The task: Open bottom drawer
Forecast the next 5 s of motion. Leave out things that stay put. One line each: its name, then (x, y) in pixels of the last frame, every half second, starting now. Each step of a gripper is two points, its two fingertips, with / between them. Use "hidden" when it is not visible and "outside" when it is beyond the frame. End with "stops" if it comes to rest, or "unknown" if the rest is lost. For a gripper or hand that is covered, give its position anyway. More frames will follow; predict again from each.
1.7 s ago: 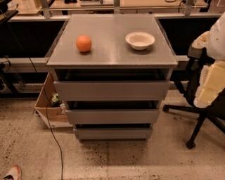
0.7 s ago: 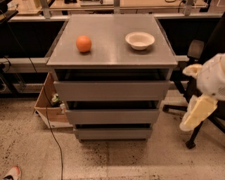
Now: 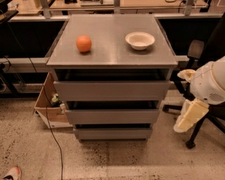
robot gripper: (178, 75)/(176, 130) (157, 82)/(151, 127) (144, 87)/(135, 126) (139, 89)/(127, 125) (137, 90)/(125, 124) (137, 92)/(124, 125) (138, 97)/(126, 128) (140, 97)/(128, 128) (141, 105)/(133, 136) (141, 115)/(138, 147) (140, 118)/(138, 150)

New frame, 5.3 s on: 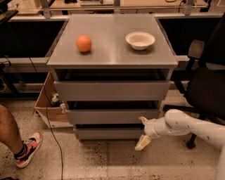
robot gripper: (140, 118)/(136, 149) (140, 123)/(134, 152) (140, 126)/(132, 154) (138, 125)/(129, 151) (138, 126)/(128, 150) (137, 125)/(128, 149) (135, 124)/(128, 148) (134, 125)/(128, 148) (133, 126)/(128, 146) (132, 127)/(128, 147) (133, 125)/(129, 151)

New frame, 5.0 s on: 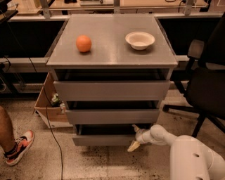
gray bottom drawer: (113, 135) (113, 136) (113, 137) (113, 140) (113, 141) (113, 141) (113, 141) (113, 141) (113, 141) (113, 145) (113, 147)
robot gripper: (133, 125)/(129, 151) (132, 128)/(128, 149) (131, 134)/(128, 150) (131, 142)/(129, 151) (131, 142)/(130, 153) (133, 139)/(130, 155) (135, 135)/(131, 162) (133, 138)/(133, 167) (130, 145)/(133, 169) (131, 153)/(136, 177) (133, 162)/(140, 179)

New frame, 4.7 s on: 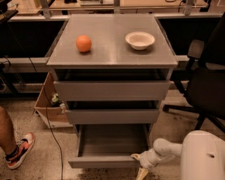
gray bottom drawer: (113, 147) (113, 148) (113, 148) (113, 148) (113, 148) (113, 148) (113, 148) (113, 148) (113, 150) stops
robot gripper: (131, 156)/(137, 179) (134, 166)/(141, 179) (133, 165)/(141, 179) (131, 160)/(139, 179) (130, 155)/(136, 179) (132, 154)/(137, 176) (136, 156)/(141, 178) (141, 159)/(146, 179) (142, 161)/(148, 179) (143, 162)/(148, 179) (143, 163)/(148, 179)

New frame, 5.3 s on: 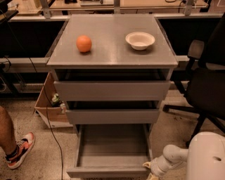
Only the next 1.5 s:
robot gripper: (143, 165)/(148, 179) (143, 166)/(148, 179) (143, 163)/(147, 179) (141, 158)/(146, 179)

